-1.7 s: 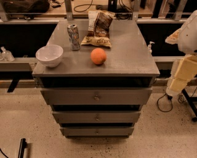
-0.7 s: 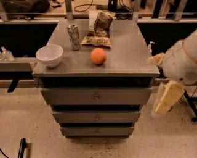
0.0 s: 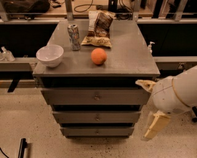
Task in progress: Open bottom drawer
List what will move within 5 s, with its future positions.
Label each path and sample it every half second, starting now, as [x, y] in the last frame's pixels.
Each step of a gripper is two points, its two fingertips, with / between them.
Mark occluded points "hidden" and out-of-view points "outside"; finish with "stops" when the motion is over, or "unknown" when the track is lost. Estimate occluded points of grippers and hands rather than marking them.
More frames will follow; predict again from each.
robot gripper with yellow fingers: [136, 82]/[145, 139] [129, 94]/[138, 147] [124, 108]/[133, 157] [122, 110]/[132, 157] [120, 117]/[129, 157] [117, 126]/[126, 157] [117, 131]/[125, 157] [119, 132]/[126, 157] [118, 135]/[125, 157] stops

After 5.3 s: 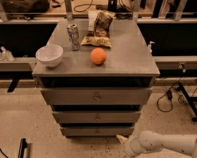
robot gripper with yellow fingers: [117, 135]/[123, 157] [116, 134]/[121, 157] [116, 132]/[120, 157] [116, 129]/[119, 157] [117, 125]/[120, 152] [118, 123]/[120, 148] [118, 123]/[118, 146] [117, 124]/[117, 143] [117, 126]/[116, 139] [117, 127]/[116, 137] [117, 127]/[116, 137]

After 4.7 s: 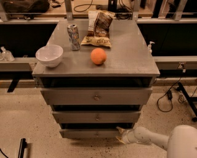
robot gripper with yellow fingers: [117, 127]/[116, 137] [117, 127]/[116, 137] [116, 126]/[117, 141] [115, 125]/[117, 149] [114, 124]/[117, 150] [113, 124]/[116, 150] [112, 124]/[115, 149] [111, 126]/[112, 145] [112, 130]/[112, 140] [112, 132]/[113, 138] [112, 133]/[113, 139]

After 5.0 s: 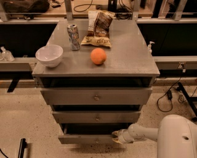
robot gripper with yellow fingers: [112, 133]/[113, 139] [112, 133]/[113, 139] [112, 133]/[112, 139] [112, 129]/[115, 149] [111, 130]/[114, 152] [110, 133]/[112, 150] [109, 134]/[110, 146] [109, 136]/[109, 143] [108, 138]/[109, 143] [108, 139]/[109, 145] [108, 139]/[110, 148]

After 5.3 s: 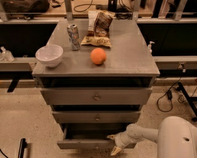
robot gripper with yellow fingers: [107, 137]/[111, 155] [108, 132]/[114, 157] [109, 135]/[115, 157] [111, 138]/[115, 157] [111, 139]/[113, 154] [110, 140]/[112, 151] [110, 140]/[111, 150] [110, 141]/[111, 150] [110, 141]/[112, 154] [110, 140]/[116, 157] [110, 136]/[118, 157]

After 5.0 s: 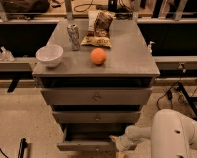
robot gripper with yellow fingers: [110, 136]/[118, 157] [109, 139]/[114, 157] [109, 139]/[111, 152] [109, 141]/[111, 150] [110, 141]/[111, 150] [110, 141]/[111, 151] [110, 142]/[111, 152] [110, 141]/[116, 157] [110, 139]/[119, 157] [110, 137]/[117, 157] [109, 140]/[112, 155]

